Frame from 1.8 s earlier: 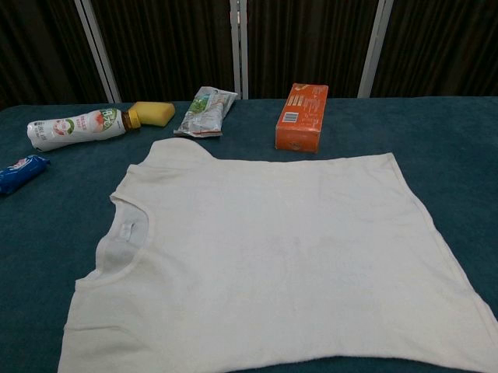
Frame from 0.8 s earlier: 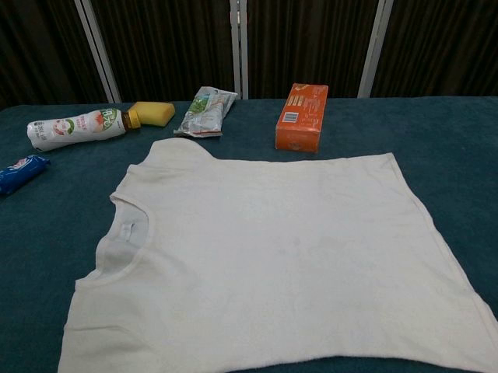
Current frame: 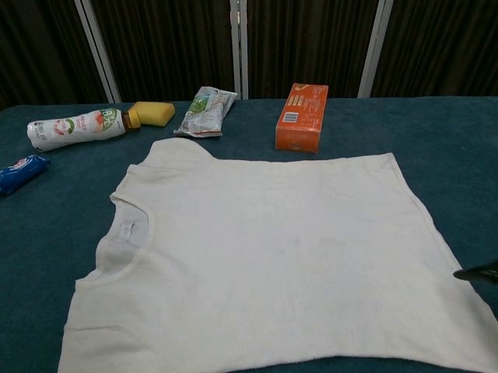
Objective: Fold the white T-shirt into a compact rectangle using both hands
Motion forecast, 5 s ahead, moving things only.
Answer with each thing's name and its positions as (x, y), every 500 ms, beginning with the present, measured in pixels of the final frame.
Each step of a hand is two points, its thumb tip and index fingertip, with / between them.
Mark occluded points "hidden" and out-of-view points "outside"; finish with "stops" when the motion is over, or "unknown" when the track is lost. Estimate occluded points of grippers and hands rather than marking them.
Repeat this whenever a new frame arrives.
left robot hand: outside outside outside outside outside (0, 311)/(0, 266) (8, 371)/(53, 347) (23, 371)/(58, 354) (43, 367)/(70, 354) (60, 363)/(80, 355) (67, 357)/(82, 357)
right robot hand: (496, 371)/(496, 354) (496, 371)/(492, 358) (496, 371)/(489, 353) (496, 368)/(495, 356) (496, 357)/(493, 348) (496, 347)/(494, 338) (496, 339)/(494, 329) (496, 337)/(494, 328) (496, 336)/(494, 327) stops

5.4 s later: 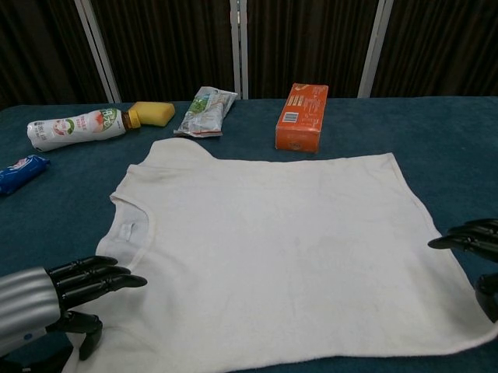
white T-shirt: (266, 263) (266, 263) (263, 264) (256, 274) (252, 286) (253, 289) (253, 283) (253, 273) (254, 263) (258, 250) (258, 244)
left robot hand: (72, 347)/(82, 359) (72, 342)/(79, 359) (47, 341)/(53, 359) (8, 363)/(12, 371) (0, 371)/(0, 371) (0, 366)/(0, 361) (17, 313)/(20, 313) (44, 233)/(54, 246) (75, 202)/(82, 213) (91, 186)/(98, 195) (103, 179)/(109, 187)
right robot hand: (496, 333)/(495, 322) (496, 334)/(494, 324) (496, 332)/(492, 326) (496, 355)/(496, 351) (496, 371)/(496, 371) (496, 371)/(496, 371) (486, 330)/(483, 328) (466, 260)/(461, 255) (440, 228)/(435, 223) (431, 215)/(428, 209) (422, 204)/(419, 198)

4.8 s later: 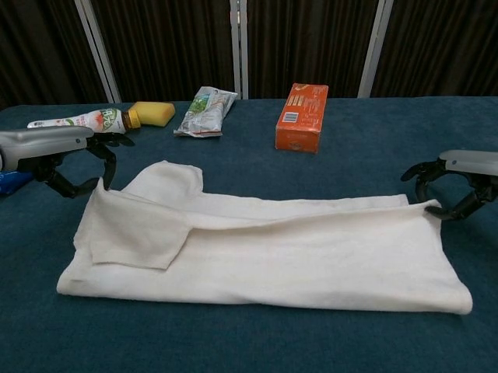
left robot hand: (100, 180)/(106, 190) (108, 177)/(113, 185) (115, 178)/(122, 186) (118, 178)/(124, 186) (118, 179)/(123, 186) (98, 192)/(128, 137) (65, 199)/(96, 163) (74, 242)/(106, 213) (94, 248)/(123, 222) (110, 250)/(134, 227) (121, 234)/(129, 230)
right robot hand: (426, 209)/(423, 203) (418, 199)/(415, 193) (417, 196)/(415, 191) (418, 202)/(397, 182) (427, 214)/(395, 153) (450, 213)/(411, 141) (494, 206)/(470, 127) outside outside outside outside

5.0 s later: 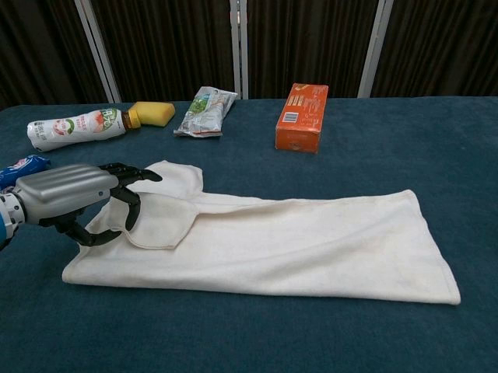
left robot hand: (121, 232)/(128, 230) (128, 217)/(133, 217) (146, 157)/(152, 156) (149, 145)/(152, 141) (155, 151)/(160, 143) (157, 165)/(168, 142) (158, 173)/(167, 155) (160, 174)/(167, 158) (154, 173)/(157, 152) (149, 173)/(152, 152) (143, 190)/(152, 162)

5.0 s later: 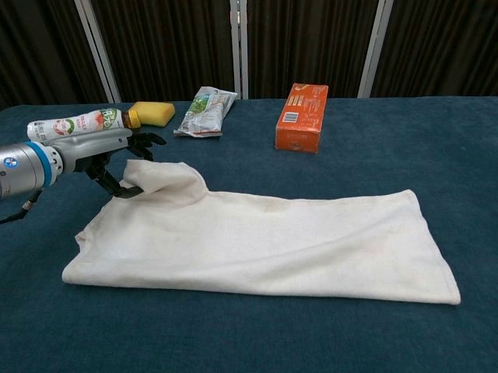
left robot hand: (143, 190)/(152, 162) (139, 207)/(151, 176) (134, 219)/(159, 184) (119, 221)/(161, 170) (94, 193)/(132, 118) outside outside outside outside outside outside
right robot hand: outside outside outside outside outside outside (494, 250)/(473, 189) (476, 254)/(408, 201) (441, 248)/(376, 201) (420, 255)/(356, 214) (405, 236)/(345, 201)

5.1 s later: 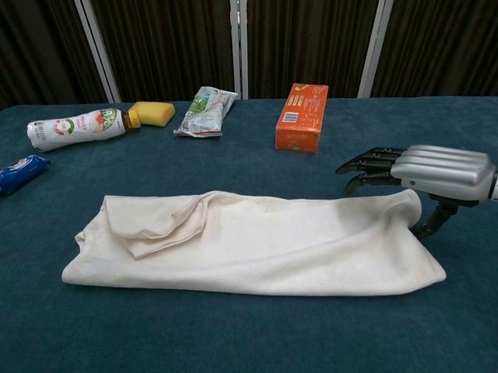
white T-shirt: (258, 243) (258, 243) (271, 243) (326, 242) (375, 243) (366, 242) (339, 240) (322, 239) (313, 240) (307, 239) (305, 239)
right robot hand: (402, 232)/(342, 198) (403, 230)/(372, 217) (420, 226)/(405, 222) (477, 219)/(465, 213) (496, 219)/(496, 209) (459, 208)/(448, 203) (388, 190)/(369, 190) (326, 188)/(310, 188) (296, 203)/(281, 203) (280, 204)/(239, 175) (277, 194)/(195, 126)

